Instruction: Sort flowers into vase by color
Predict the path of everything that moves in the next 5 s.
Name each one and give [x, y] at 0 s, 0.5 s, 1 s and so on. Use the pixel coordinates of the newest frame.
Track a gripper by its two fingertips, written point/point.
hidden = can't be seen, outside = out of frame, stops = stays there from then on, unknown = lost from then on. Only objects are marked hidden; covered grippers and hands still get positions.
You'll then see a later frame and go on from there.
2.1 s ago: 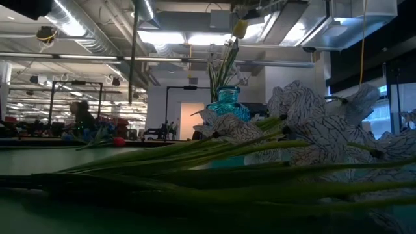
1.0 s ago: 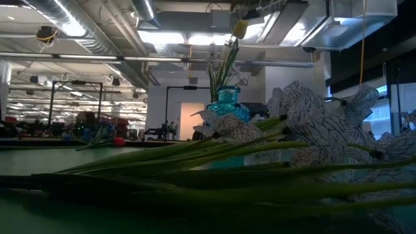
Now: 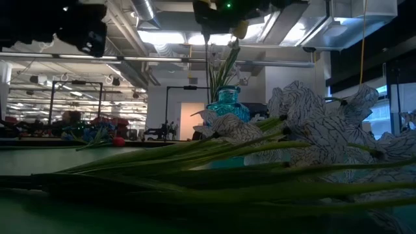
white tulip: [207, 38] [209, 40] [213, 38] [213, 42] [213, 46] [213, 51] [213, 81] [211, 84] stops
yellow tulip: [227, 66] [228, 66] [228, 66] [228, 67] [228, 68] [229, 69] [228, 88] [233, 79] [237, 73] [240, 70] [240, 69]
robot's left gripper: [103, 7]/outside [106, 12]/outside [107, 8]/outside [107, 6]/outside [107, 6]/outside outside outside outside [141, 8]/outside [135, 37]/[123, 27] [131, 85]/[104, 77]
robot's right gripper: [204, 33]/[204, 33] [207, 34]/[208, 34] [211, 27]/[212, 28] [211, 40]/[211, 40] [213, 36]/[213, 37] [210, 47]/[211, 47] [210, 76]/[211, 76] [214, 67]/[223, 67] [216, 43]/[228, 48] [202, 18]/[211, 29] outside

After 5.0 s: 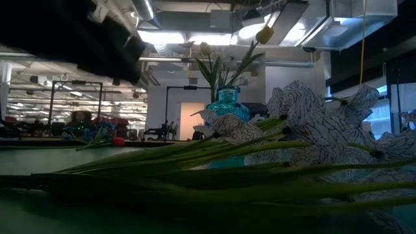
white veined flower bunch with long leaves: [240, 162] [240, 162] [240, 162] [247, 166] hidden [110, 12] [125, 17] [156, 20] [208, 25] [211, 35] [215, 39]
robot's left gripper: [136, 77]/[108, 67] [193, 78]/[171, 58] [173, 101]/[132, 82] [178, 199]/[164, 215] outside outside outside outside [117, 6]/outside [144, 42]/[139, 37] [150, 55]/[147, 53]
robot's right gripper: outside outside outside outside outside/[290, 11] outside outside outside [202, 26]/[202, 27] [206, 37]/[206, 38] [211, 37]/[212, 37]

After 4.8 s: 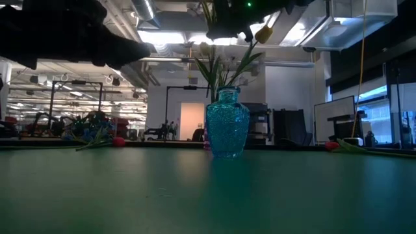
white tulip: [211, 84] [211, 84] [211, 84] [210, 86] [210, 87] [211, 88] [210, 88] [209, 89] [213, 89] [218, 88] [220, 88]
yellow tulip: [240, 69] [241, 70] [239, 70] [234, 74] [230, 78] [230, 80] [233, 82] [237, 82] [240, 69] [244, 57] [251, 56]
white veined flower bunch with long leaves: [212, 34] [219, 44] [213, 52] [212, 56] [210, 60] [214, 68] [215, 76] [213, 81] [217, 80] [220, 79] [222, 80]
robot's left gripper: [149, 51]/[145, 47] [150, 52]/[148, 50] [148, 54]/[143, 50] [148, 54]/[143, 49] [147, 53]/[142, 49] [146, 52]/[141, 48] [146, 51]/[141, 46] [146, 51]/[141, 47] [144, 67]/[143, 64] [138, 69]/[137, 65] [138, 69]/[137, 66]
robot's right gripper: [208, 36]/[209, 36] [216, 44]/[217, 44] [210, 53]/[211, 54] [208, 59]/[209, 59] [205, 68]/[206, 68] [211, 66]/[212, 66] [208, 84]/[210, 84] [207, 98]/[210, 99] [202, 74]/[213, 76] [203, 71]/[216, 74] [217, 84]/[230, 84]

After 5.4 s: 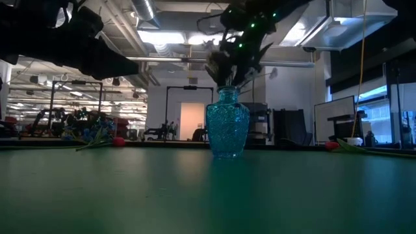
yellow tulip: [257, 58] [261, 43] [255, 39] [247, 13] [217, 12] [207, 14] [205, 16] [203, 16] [203, 16] [166, 9] [140, 5]
robot's left gripper: [138, 69]/[137, 66] [138, 69]/[137, 66] [138, 69]/[137, 66] [133, 51]/[124, 45] [131, 43]/[120, 36] [149, 41]/[139, 34] [180, 56]/[175, 50] [181, 55]/[181, 55] [181, 59]/[181, 59] [162, 67]/[162, 67] [138, 29]/[138, 29]
robot's right gripper: [219, 86]/[233, 87] [223, 61]/[236, 66] [216, 53]/[228, 63] [209, 11]/[214, 30] outside outside outside outside outside/[154, 12] outside outside

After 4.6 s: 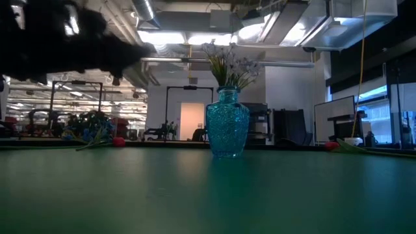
yellow tulip: [156, 7] [136, 5] [136, 5] [138, 5] [193, 42] [221, 55] [222, 62] [223, 69] [223, 77] [223, 86] [223, 88]
robot's left gripper: [153, 52]/[153, 52] [138, 30]/[138, 29] [138, 30]/[138, 30] [139, 32]/[138, 31] [136, 32]/[130, 26] [138, 36]/[132, 31] stops
robot's right gripper: outside outside outside outside [190, 30]/[191, 30] [218, 44]/[218, 44] [220, 48]/[220, 48] [221, 56]/[222, 56] [221, 71]/[221, 71] [221, 86]/[222, 86] [221, 85]/[224, 85]

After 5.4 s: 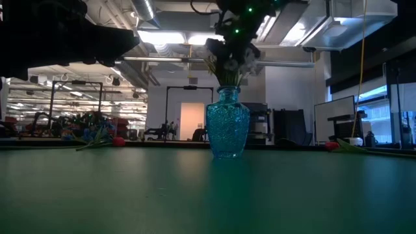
red tulip: [365, 150] [365, 150] [365, 150] [365, 150] [365, 150] [365, 150] [361, 144] [351, 147] [344, 154] [338, 145] [328, 131]
robot's left gripper: [138, 38]/[132, 33] [138, 38]/[132, 33] [138, 41]/[132, 36] [138, 41]/[132, 36] [139, 41]/[132, 36] [139, 40]/[132, 35] [138, 40]/[132, 35] [140, 35]/[134, 31] [140, 33]/[135, 30] [134, 24]/[124, 19] outside
robot's right gripper: [218, 74]/[227, 73] [232, 59]/[240, 60] [269, 46]/[275, 44] [318, 98]/[327, 94] [333, 138]/[345, 134] [342, 149]/[352, 144] [343, 147]/[343, 147] [327, 135]/[327, 135] [317, 141]/[328, 140] [320, 156]/[325, 155] [278, 77]/[278, 78]

